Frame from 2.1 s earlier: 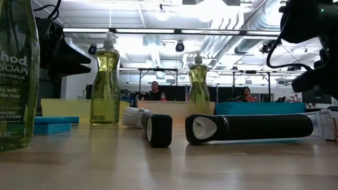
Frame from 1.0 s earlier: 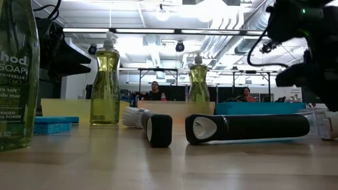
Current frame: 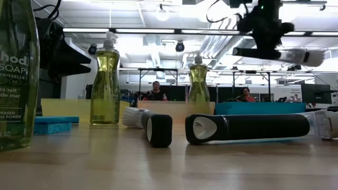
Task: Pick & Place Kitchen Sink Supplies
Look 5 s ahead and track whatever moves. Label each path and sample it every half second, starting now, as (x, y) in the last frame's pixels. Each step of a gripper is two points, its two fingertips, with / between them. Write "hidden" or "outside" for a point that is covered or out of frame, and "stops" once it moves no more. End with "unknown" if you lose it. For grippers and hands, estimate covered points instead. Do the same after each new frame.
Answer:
black-handled dish brush: (279, 55) (264, 71) (256, 88) (256, 92) (258, 93) (258, 98) (258, 103) (259, 107) stops
robot's right gripper: (263, 58)/(266, 58) (253, 73)/(254, 72) (253, 90)/(253, 89) (254, 95)/(254, 94) (256, 95)/(256, 94) (257, 96)/(257, 93) (259, 89)/(258, 86) (261, 69)/(260, 71) (274, 54)/(265, 60) (293, 76)/(272, 83) (311, 109)/(276, 113)

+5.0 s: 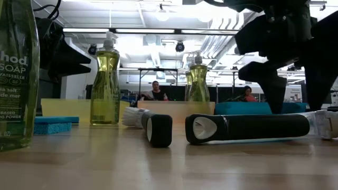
black-handled dish brush: (266, 127) (266, 127) (269, 127) (265, 102) (267, 75) (265, 68) (261, 78) (257, 88) (255, 91) (258, 98) (257, 105)
robot's right gripper: (311, 109)/(276, 113) (323, 135)/(284, 135) (303, 137)/(282, 134) (292, 111)/(279, 112) (284, 73)/(280, 74) (278, 72)/(275, 71) (270, 79)/(266, 77) (271, 88)/(266, 85) (269, 91)/(263, 89) (269, 91)/(261, 89) (259, 81)/(256, 78)

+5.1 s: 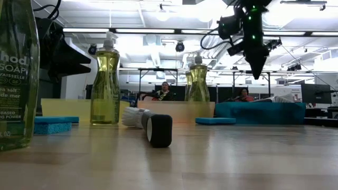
black-handled dish brush: (149, 126) (149, 126) (149, 126) (149, 126) (149, 126) (149, 126) (149, 126) (149, 126) (149, 126) (161, 127) (187, 128)
robot's right gripper: (259, 79)/(257, 76) (260, 73)/(270, 75) (251, 78)/(262, 82) (213, 85)/(227, 95) (169, 88)/(189, 98) (149, 99)/(173, 109) (144, 98)/(174, 110) (131, 107)/(163, 121) (133, 121)/(167, 133) (159, 135)/(191, 139) (199, 145)/(228, 141)

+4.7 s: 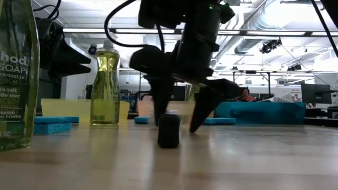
black-handled dish brush: (167, 127) (200, 128) (228, 128) (248, 127) (261, 84) (277, 35) (284, 62) (262, 68) (255, 76) (250, 88) (249, 95)
robot's right gripper: (175, 140)/(206, 141) (204, 146)/(233, 142) (214, 146)/(230, 143) (231, 145)/(238, 143) (233, 93)/(239, 95) (255, 45)/(261, 47) (266, 64)/(273, 66) (258, 69)/(264, 72) (251, 76)/(257, 79) (247, 89)/(252, 92) (244, 96)/(250, 99)

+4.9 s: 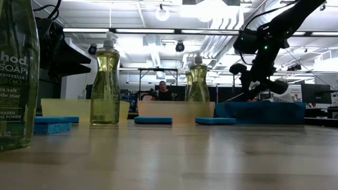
black-handled dish brush: (249, 95) (248, 97) (248, 101) (247, 104) stops
robot's right gripper: (245, 96)/(251, 99) (243, 95)/(250, 99) (238, 88)/(249, 94) (235, 72)/(245, 79) (237, 45)/(243, 55) (258, 41)/(257, 51) (270, 33)/(264, 44) (274, 36)/(264, 46) stops

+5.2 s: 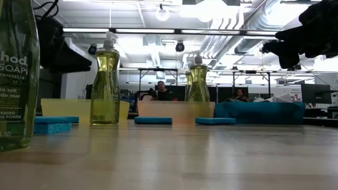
yellow dish soap bottle: (106, 82) (106, 82) (106, 82) (106, 82) (106, 82) (108, 82) (109, 82) (111, 82) (111, 82) (111, 82) (114, 76)
robot's left gripper: (91, 66)/(92, 62) (92, 57)/(94, 50) (95, 46)/(97, 40) (100, 46)/(103, 41) (102, 56)/(108, 53) (108, 57)/(117, 52) (113, 55)/(123, 50) (113, 55)/(122, 51) (113, 55)/(121, 51) (114, 55)/(122, 51) (120, 47)/(127, 43)

